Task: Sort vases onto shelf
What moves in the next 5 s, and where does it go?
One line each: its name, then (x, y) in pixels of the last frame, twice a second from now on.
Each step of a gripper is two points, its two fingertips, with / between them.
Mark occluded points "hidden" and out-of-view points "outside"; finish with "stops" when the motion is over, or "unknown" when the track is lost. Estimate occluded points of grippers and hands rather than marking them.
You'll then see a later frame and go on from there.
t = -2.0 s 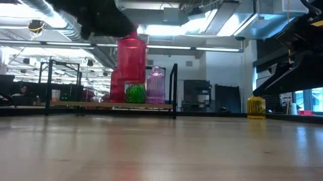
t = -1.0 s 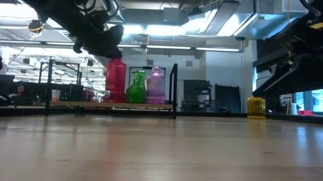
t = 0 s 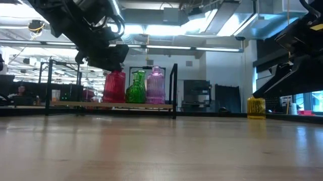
robot's left gripper: (116, 70)/(121, 70) (116, 73)/(122, 72) (117, 74)/(123, 74) (118, 65)/(126, 63) (117, 44)/(124, 40) (114, 38)/(120, 35) (124, 35)/(128, 30) (127, 32)/(130, 26) stops
robot's right gripper: (265, 96)/(255, 96) (265, 96)/(255, 96) (265, 96)/(255, 96) (265, 96)/(255, 96) (263, 95)/(254, 95) (263, 95)/(254, 95) (256, 73)/(247, 78) (298, 15)/(284, 29) outside outside outside

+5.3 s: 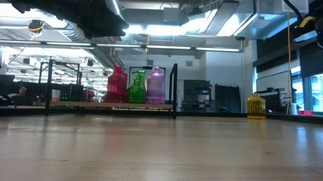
tapered yellow glass vase: hidden (322, 104) (317, 103) (293, 101) (250, 99) (207, 96) (189, 96) stops
robot's left gripper: (127, 33)/(129, 28) (127, 33)/(129, 27) (127, 33)/(129, 27) (127, 33)/(129, 27) (127, 33)/(129, 28) (126, 33)/(129, 28) (126, 33)/(129, 28) (127, 33)/(129, 27) (136, 25)/(136, 16) (147, 24)/(149, 14) (149, 31)/(148, 11)
robot's right gripper: outside outside outside (301, 71)/(301, 71) (258, 55)/(258, 55) (210, 63)/(210, 63) (193, 67)/(192, 67) (192, 49)/(187, 52) (255, 46)/(245, 49) (268, 83)/(259, 86) (268, 95)/(258, 96)

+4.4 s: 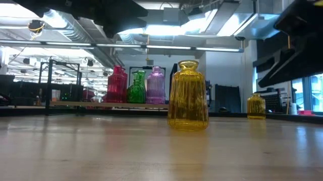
tapered yellow glass vase: (188, 97) (188, 97) (188, 97) (188, 97) (188, 97) (188, 97) (188, 97) (186, 89) (160, 98) (111, 112) (100, 114)
robot's left gripper: (147, 23)/(149, 14) (148, 32)/(150, 16) (157, 25)/outside (185, 50)/(196, 26) (186, 80)/(202, 66) (188, 82)/(203, 70) (192, 85)/(205, 76) (194, 81)/(203, 73) (176, 34)/(183, 18) (150, 14)/outside (140, 32)/(145, 6)
robot's right gripper: (271, 81)/(262, 85) (267, 92)/(258, 93) (267, 95)/(258, 96) (267, 95)/(258, 96) (268, 96)/(258, 96) stops

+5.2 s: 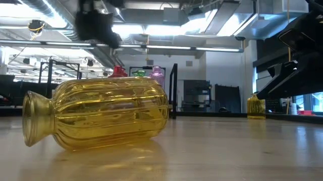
tapered yellow glass vase: (100, 114) (100, 114) (101, 114) (117, 113) (136, 96) (142, 60) (148, 63) (151, 62) (154, 55) (157, 64) (165, 69)
robot's left gripper: (120, 47)/(124, 10) (39, 94)/(30, 48) (56, 143)/(58, 121) (71, 144)/(74, 136) (88, 118)/(89, 109) (101, 81)/(101, 66) (109, 84)/(110, 71) (111, 84)/(111, 72) (114, 74)/(114, 60) (115, 74)/(116, 58) (91, 31)/(82, 2)
robot's right gripper: (268, 97)/(259, 98) (268, 97)/(259, 98) (268, 97)/(259, 98) (268, 97)/(259, 98) (267, 94)/(258, 95) (263, 56)/(251, 65) (210, 24)/(195, 48) (169, 21)/(158, 44) (165, 45)/(155, 59) (165, 52)/(158, 61) (173, 65)/(167, 68)

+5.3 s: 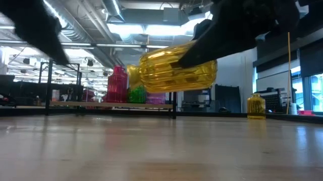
tapered yellow glass vase: (173, 69) (174, 47) (174, 16) (173, 1) (169, 9) (158, 32) (154, 56) (150, 80) (151, 86) (154, 90) (158, 94)
robot's left gripper: (67, 63)/(58, 49) (100, 76)/(101, 60) (139, 19)/outside outside outside (143, 26)/(147, 6) (140, 45)/(144, 30) (143, 58)/(148, 45) (142, 62)/(146, 49) (141, 69)/(147, 57) (152, 55)/(156, 41)
robot's right gripper: (179, 64)/(174, 65) (191, 53)/(190, 54) outside outside outside (151, 42)/(154, 50) (146, 78)/(150, 80) (144, 89)/(149, 89) (144, 91)/(150, 92) (145, 99)/(153, 97) (148, 84)/(155, 83)

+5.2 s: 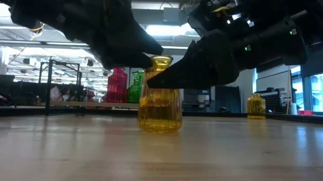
tapered yellow glass vase: (160, 96) (162, 95) (165, 94) (127, 63) (106, 48) (96, 43) (92, 44) (94, 55) (96, 65) (100, 77) (102, 84)
robot's left gripper: (157, 64)/(163, 51) (166, 74)/(172, 64) (169, 72)/(174, 65) (147, 41)/(149, 31) (105, 24)/(104, 13) (94, 15)/(98, 9) (97, 38)/(104, 37) (92, 43)/(99, 43) (98, 53)/(104, 53) (101, 69)/(107, 69) (103, 80)/(109, 80)
robot's right gripper: (148, 85)/(156, 84) (149, 86)/(156, 85) (149, 86)/(156, 85) (180, 37)/(176, 43) (227, 65)/(212, 65) (242, 87)/(226, 88) (243, 89)/(226, 88) (247, 91)/(227, 91) (242, 90)/(226, 89) (226, 106)/(214, 101) (223, 106)/(213, 101)

